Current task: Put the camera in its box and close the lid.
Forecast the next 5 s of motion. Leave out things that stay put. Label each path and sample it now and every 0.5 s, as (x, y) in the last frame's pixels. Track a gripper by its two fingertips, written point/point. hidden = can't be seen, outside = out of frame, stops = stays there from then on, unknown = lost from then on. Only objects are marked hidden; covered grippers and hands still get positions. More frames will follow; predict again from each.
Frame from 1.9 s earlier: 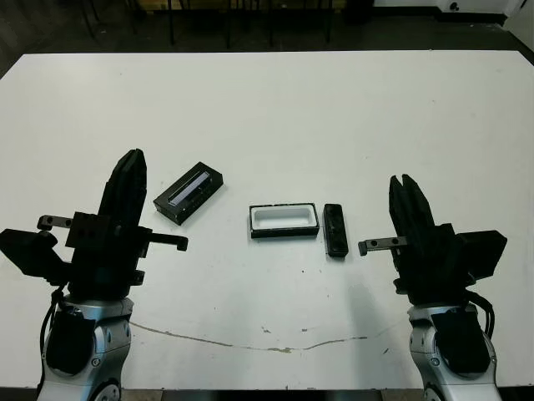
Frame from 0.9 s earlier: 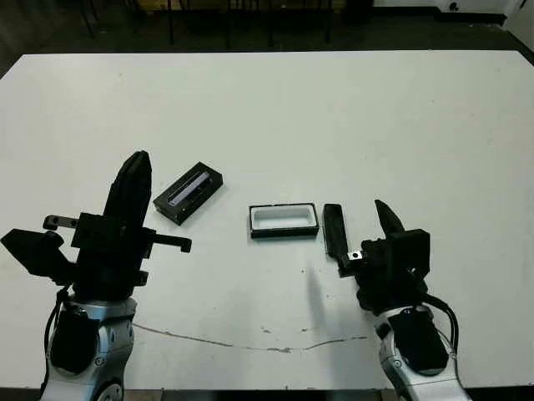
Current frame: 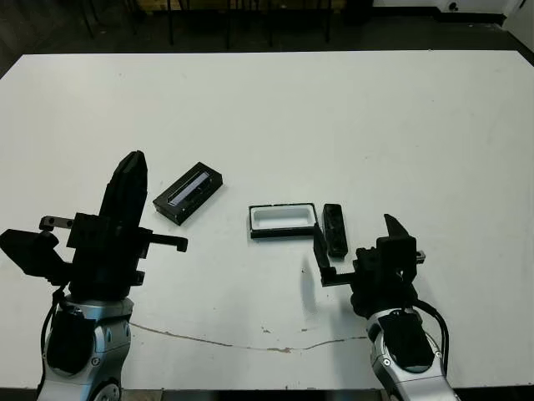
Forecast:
slim black camera: (335, 230) (335, 230) (335, 230) (335, 230) (335, 230) (336, 230) (346, 227) (349, 223) (385, 188) (397, 123) (348, 150)
left gripper: (133, 152)/(141, 152) (134, 153)/(142, 152) (135, 153)/(143, 152) (137, 153)/(145, 153) (137, 154)/(146, 153) (137, 154)/(145, 153) (137, 154)/(146, 153) (138, 154)/(147, 153) (140, 154)/(148, 153) (142, 154)/(150, 154) (142, 158)/(151, 157)
right gripper: (316, 223)/(385, 214) (316, 240)/(382, 231) (318, 243)/(383, 237) (315, 243)/(380, 237) (314, 242)/(377, 236) (323, 238)/(370, 234) (337, 234)/(366, 232) (340, 232)/(365, 228) (375, 200)/(404, 195) (394, 143)/(419, 124) (353, 165)/(363, 143)

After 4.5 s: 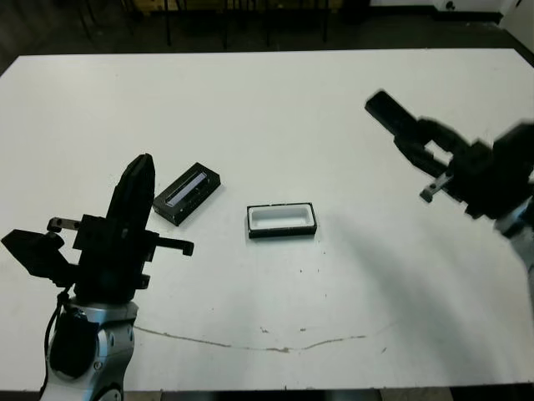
slim black camera: (397, 119) (345, 153) (314, 183) (305, 196) (300, 194) (300, 190) (294, 200) (292, 205) (291, 209) (286, 213) (282, 215)
left gripper: (142, 155)/(150, 155) (142, 158)/(151, 158) (145, 160)/(153, 160) (148, 162)/(157, 162) (150, 164)/(158, 163) (153, 165)/(161, 164) stops
right gripper: (395, 139)/(420, 119) (350, 167)/(359, 144) (322, 193)/(324, 171) (313, 205)/(314, 184) (310, 202)/(308, 181) (310, 198)/(308, 176) (306, 207)/(301, 185) (305, 212)/(299, 191) (304, 214)/(298, 194) (298, 218)/(292, 197) (296, 222)/(287, 200)

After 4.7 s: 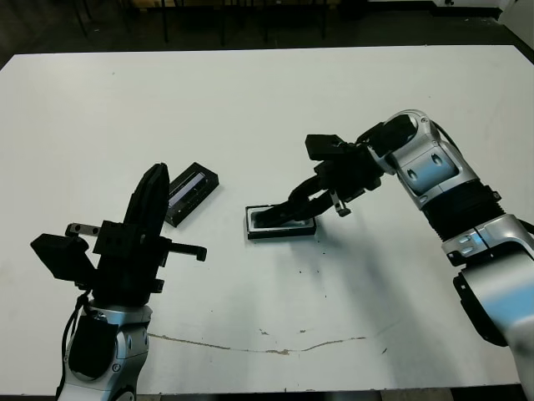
left gripper: (157, 165)/(165, 165) (157, 165)/(165, 165) (157, 165)/(165, 165) (155, 166)/(163, 166) (135, 163)/(143, 163) (121, 151)/(132, 152) (125, 127)/(139, 130) (143, 148)/(170, 161) (160, 168)/(202, 193) (164, 171)/(207, 200) (163, 175)/(207, 202)
right gripper: (295, 219)/(289, 198) (297, 225)/(286, 202) (300, 231)/(284, 206) (309, 199)/(300, 145) (333, 178)/(355, 129) (370, 163)/(405, 133) (422, 156)/(432, 154) (412, 145)/(421, 142) (401, 133)/(410, 131) (393, 138)/(402, 135) (388, 145)/(398, 142)

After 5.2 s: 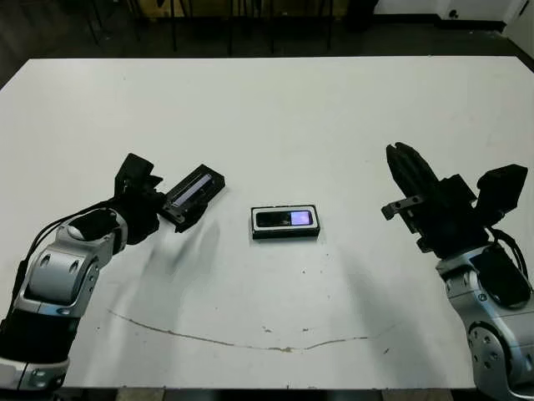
black box lid: (188, 194) (188, 194) (193, 195) (209, 200) (198, 189) (212, 170) (229, 187) (251, 187) (261, 200) (270, 210) (272, 214)
left gripper: (163, 179)/(208, 204) (164, 185)/(207, 207) (175, 190)/(208, 212) (190, 195)/(217, 218) (176, 189)/(206, 208) (188, 162)/(212, 194) (209, 175)/(227, 207) (230, 180)/(248, 209) (241, 192)/(254, 220) (250, 202)/(259, 230) (254, 205)/(261, 237)
right gripper: (389, 145)/(398, 143) (386, 149)/(396, 145) (384, 149)/(393, 146) (384, 151)/(393, 148) (386, 153)/(396, 149) (388, 155)/(397, 152) (390, 156)/(400, 153) (391, 158)/(400, 155) (393, 160)/(402, 157) stops

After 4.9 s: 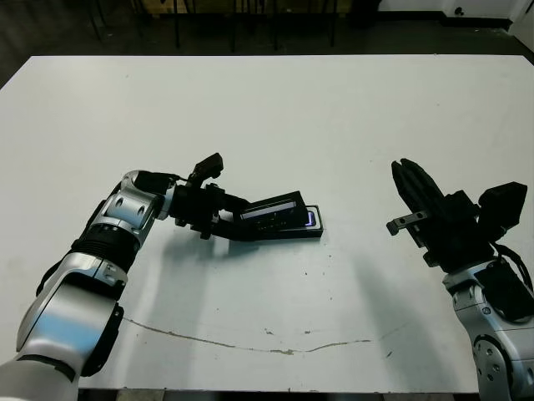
black box lid: (270, 213) (280, 216) (289, 218) (293, 220) (292, 222) (287, 221) stops
left gripper: (252, 205)/(259, 236) (261, 205)/(269, 238) (270, 205)/(279, 240) (275, 205)/(282, 240) (279, 204)/(282, 243) (281, 203)/(279, 254) (234, 195)/(233, 245) (235, 183)/(241, 219) (251, 171)/(265, 190) (265, 172)/(281, 179) (278, 191)/(286, 194)

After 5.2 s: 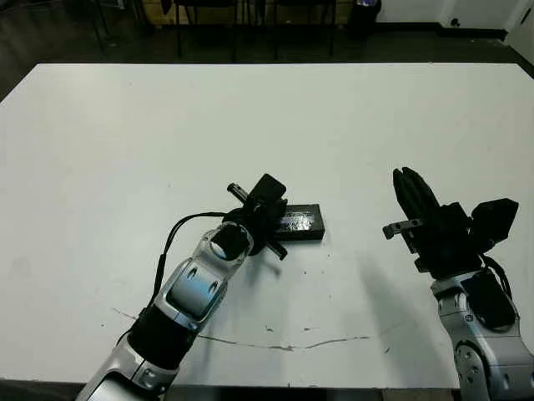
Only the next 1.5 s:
left gripper: (283, 199)/(288, 200) (293, 208)/(299, 211) (224, 155)/(230, 156) (183, 124)/(189, 124)

